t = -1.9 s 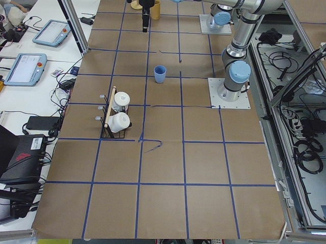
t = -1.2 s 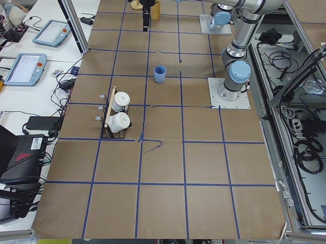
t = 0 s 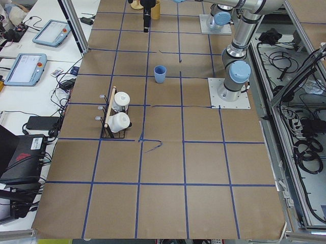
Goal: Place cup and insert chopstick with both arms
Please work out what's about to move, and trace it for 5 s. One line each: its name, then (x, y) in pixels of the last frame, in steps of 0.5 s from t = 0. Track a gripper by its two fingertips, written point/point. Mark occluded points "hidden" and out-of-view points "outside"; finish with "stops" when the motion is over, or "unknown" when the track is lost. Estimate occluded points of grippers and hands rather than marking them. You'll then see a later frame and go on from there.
blue plastic cup: (160, 74) (160, 74) (160, 74) (160, 74) (160, 74) (160, 74) (158, 71) (155, 66) (151, 48) (145, 44) (141, 45)
right gripper: (146, 33)/(146, 30) (148, 44)/(148, 41) (151, 55)/(151, 52) (155, 65)/(155, 62) (160, 76)/(160, 72) (161, 77)/(160, 74) (159, 74)/(158, 71) (156, 68)/(155, 65) (154, 49)/(153, 47) (148, 45)/(147, 43) (145, 46)/(143, 43)

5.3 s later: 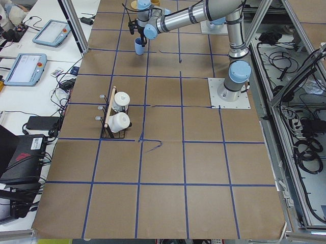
pink chopstick: hidden hidden hidden hidden hidden (133, 34) (132, 38) (132, 40) stops
right gripper: (144, 46)/(142, 44) (141, 48)/(140, 45) (138, 50)/(138, 46) (137, 51)/(138, 47) (137, 51)/(138, 48) (138, 52)/(138, 48) (139, 52)/(139, 48) (139, 52)/(139, 48) (139, 51)/(139, 48) (140, 50)/(140, 46) (141, 48)/(141, 45)

